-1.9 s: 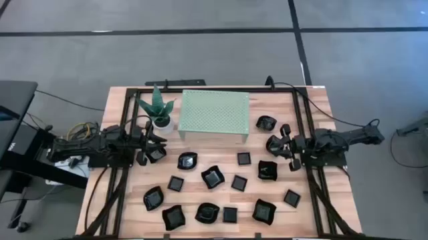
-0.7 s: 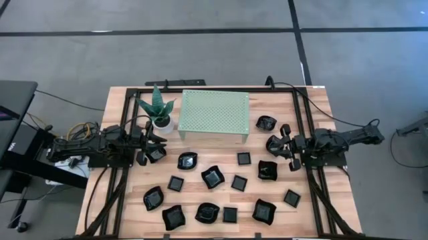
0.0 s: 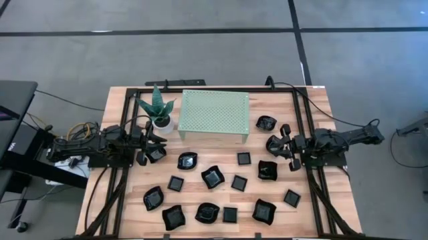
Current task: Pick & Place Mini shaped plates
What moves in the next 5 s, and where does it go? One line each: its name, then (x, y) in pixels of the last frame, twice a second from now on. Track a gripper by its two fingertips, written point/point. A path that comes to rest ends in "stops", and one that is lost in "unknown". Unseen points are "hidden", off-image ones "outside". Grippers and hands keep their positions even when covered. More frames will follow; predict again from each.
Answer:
robot's left gripper: (167, 141)/(166, 145) (167, 141)/(166, 145) (167, 141)/(166, 145) (167, 141)/(166, 145) (167, 141)/(166, 145) (167, 141)/(166, 145) (167, 141)/(166, 145) (165, 139)/(164, 143) (163, 134)/(162, 137) (174, 130)/(173, 134) (176, 156)/(176, 159)
robot's right gripper: (270, 151)/(269, 148) (270, 151)/(269, 148) (270, 151)/(269, 148) (270, 151)/(269, 148) (270, 151)/(269, 148) (270, 151)/(269, 148) (270, 151)/(269, 147) (279, 135)/(280, 131) (281, 132)/(282, 128) (278, 133)/(280, 126) (277, 131)/(278, 123)

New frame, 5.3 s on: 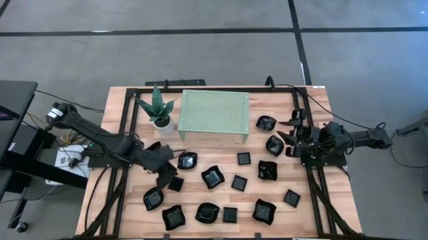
black wavy mini plate: (155, 153) (155, 153) hidden hidden (165, 150) (173, 137) (183, 122) (193, 106) stops
robot's left gripper: (177, 171)/(178, 174) (166, 162)/(168, 165) (159, 156)/(161, 159) (156, 157)/(158, 159) (175, 165)/(175, 166) (194, 141)/(194, 141) (192, 112)/(192, 113) (192, 112)/(193, 115) (193, 113)/(194, 117) (200, 131)/(200, 135) (200, 134)/(201, 140)
robot's right gripper: (277, 131)/(279, 123) (280, 129)/(283, 120) (281, 128)/(284, 120) (280, 129)/(282, 120) (280, 129)/(282, 121) (280, 129)/(282, 121) (278, 130)/(279, 122) (276, 131)/(278, 123) (274, 133)/(275, 125) (262, 138)/(262, 131) (248, 147)/(248, 138)

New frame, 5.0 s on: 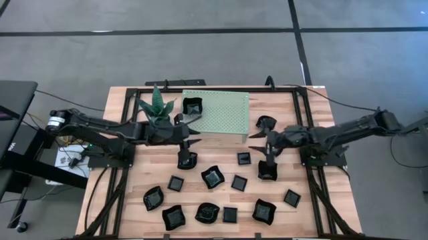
black wavy mini plate: (267, 171) (267, 171) (265, 171) (261, 172) (257, 173) (254, 174) (252, 176) (249, 178) (236, 173) (221, 167) (219, 165)
robot's left gripper: (200, 134)/(201, 140) (202, 137)/(202, 142) (202, 137)/(202, 142) (202, 137)/(203, 142) (204, 138)/(204, 143) (209, 157)/(208, 162) (209, 157)/(208, 162) (209, 156)/(209, 162) (208, 167)/(206, 173) (215, 172)/(213, 176) (216, 168)/(215, 172)
robot's right gripper: (248, 147)/(248, 138) (252, 175)/(251, 167) (267, 182)/(268, 176) (269, 182)/(270, 178) (256, 180)/(256, 180) (250, 185)/(250, 182) (254, 193)/(253, 184) (254, 186)/(254, 186) (246, 182)/(246, 182) (229, 173)/(229, 173) (229, 172)/(229, 171)

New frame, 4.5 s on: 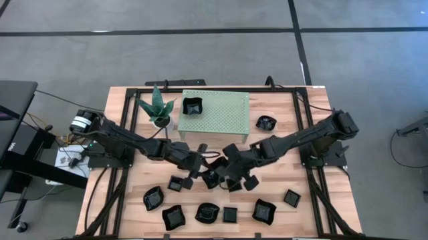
black wavy mini plate: (221, 167) (219, 165) (218, 163) (218, 163) (225, 155) (207, 125) (193, 102) (193, 103) stops
robot's left gripper: (215, 172)/(213, 176) (216, 168)/(215, 172) (215, 170)/(215, 172) (215, 171)/(215, 171) (222, 162)/(222, 162) (204, 120)/(204, 120) (193, 109)/(193, 109) (192, 111)/(192, 111) (192, 110)/(193, 112) (202, 124)/(203, 128) (200, 149)/(201, 154)
robot's right gripper: (229, 173)/(229, 173) (229, 172)/(229, 171) (227, 168)/(227, 167) (226, 167)/(224, 164) (250, 148)/(249, 145) (250, 147)/(249, 144) (249, 139)/(248, 136) (249, 139)/(248, 136) (249, 139)/(248, 136) (249, 139)/(248, 136) (244, 143)/(244, 140)

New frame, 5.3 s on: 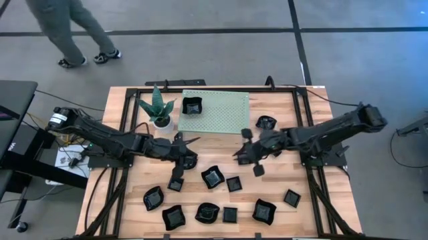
black wavy mini plate: (213, 177) (213, 177) (214, 177) (214, 172) (214, 164) (214, 158) (213, 158) (212, 159) (211, 160) (211, 161) (215, 145)
robot's left gripper: (198, 155)/(198, 160) (198, 155)/(198, 159) (198, 155)/(198, 159) (198, 155)/(199, 159) (205, 162)/(204, 167) (209, 160)/(208, 166) (208, 161)/(207, 167) (208, 165)/(207, 169) (208, 167)/(207, 167) (207, 169)/(207, 169) (215, 158)/(215, 158)
robot's right gripper: (233, 160)/(232, 157) (223, 186)/(219, 179) (223, 186)/(220, 181) (222, 179)/(222, 178) (223, 165)/(223, 165) (223, 165)/(223, 164) (222, 164)/(222, 164) (221, 164)/(221, 164) (220, 164)/(219, 163) (219, 163)/(217, 159) (242, 147)/(242, 142)

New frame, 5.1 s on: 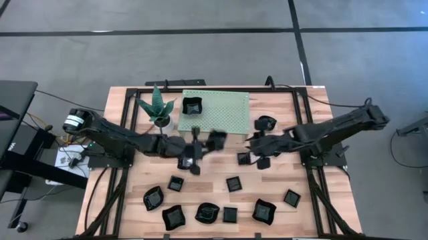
black wavy mini plate: (217, 140) (197, 100) (194, 102) (193, 104) stops
robot's left gripper: (216, 148)/(216, 149) (200, 109)/(200, 109) (196, 109)/(196, 110) (194, 113)/(194, 113) (195, 110)/(196, 113) (199, 114)/(200, 117) (204, 145)/(204, 148) (201, 171)/(202, 174) (193, 169)/(194, 172) (192, 168)/(193, 171) (187, 167)/(188, 170)
robot's right gripper: (246, 147)/(246, 141) (252, 140)/(253, 135) (251, 141)/(251, 135) (251, 141)/(251, 136) (251, 141)/(251, 136) (251, 141)/(251, 136) (250, 141)/(250, 135) (246, 140)/(247, 135) (238, 146)/(238, 140) (233, 146)/(233, 140) (233, 148)/(233, 143)

